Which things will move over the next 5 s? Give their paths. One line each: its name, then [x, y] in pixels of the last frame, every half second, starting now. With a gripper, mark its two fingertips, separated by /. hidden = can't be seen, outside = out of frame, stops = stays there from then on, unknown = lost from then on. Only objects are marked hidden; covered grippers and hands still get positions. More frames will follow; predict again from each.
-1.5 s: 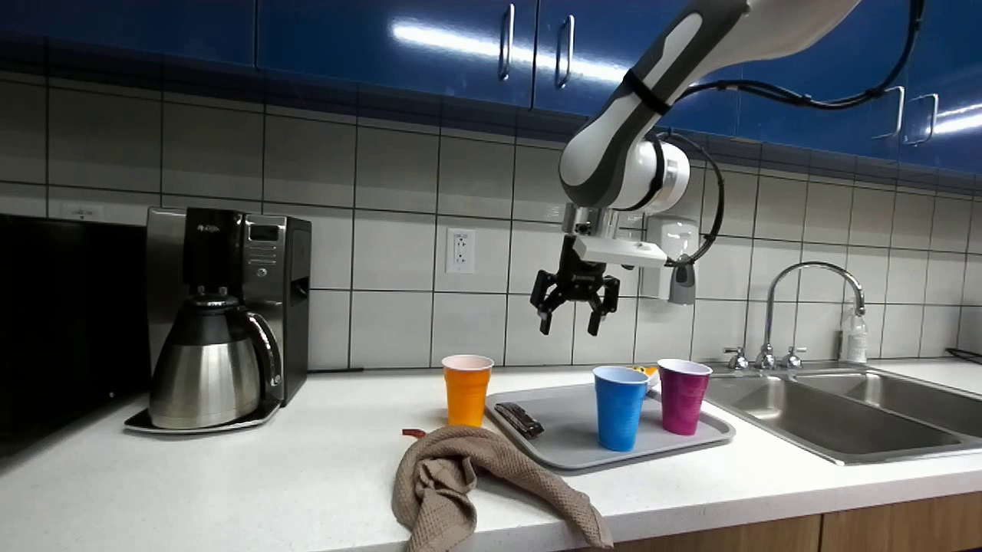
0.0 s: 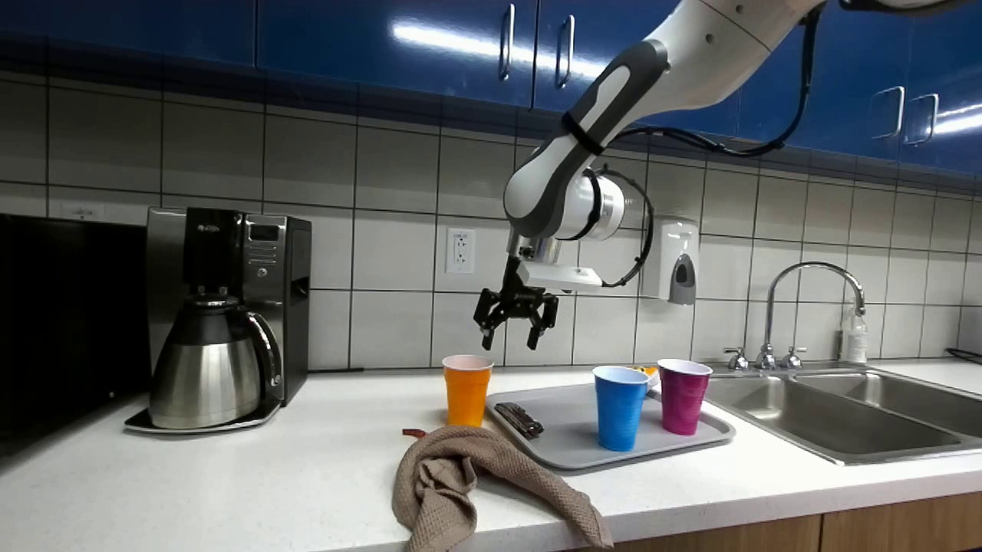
orange plastic cup: [466, 389] [466, 389] [466, 389] [466, 389] [466, 389] [462, 388] [452, 380] [467, 355] [493, 342] [522, 347] [539, 359]
gripper: [529, 347]/[488, 349] [520, 355]/[480, 359] [513, 363]/[474, 368] [505, 367]/[467, 373] [493, 372]/[474, 375] [482, 373]/[480, 373] [471, 365]/[469, 365] [478, 335]/[477, 335] [511, 328]/[510, 328] [541, 331]/[539, 331] [557, 346]/[555, 346]

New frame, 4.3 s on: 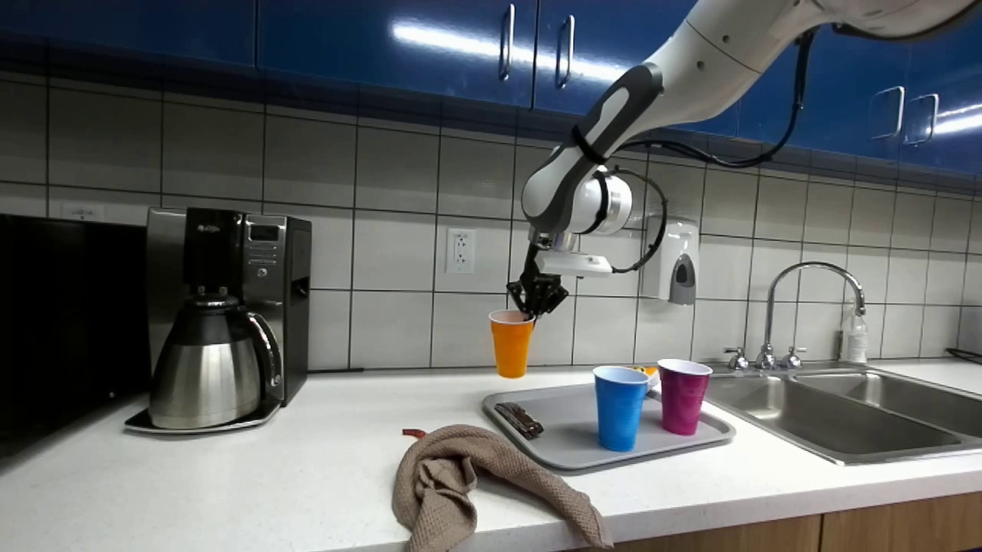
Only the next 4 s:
orange plastic cup: [511, 342] [534, 352] [543, 367] [547, 379] [554, 383] stops
gripper: [528, 329]/[527, 329] [552, 338]/[550, 338] [561, 353]/[559, 353] [565, 363]/[563, 363] [576, 364]/[557, 364] [591, 345]/[553, 345] [601, 332]/[562, 333] [614, 322]/[574, 323] [630, 318]/[590, 319]

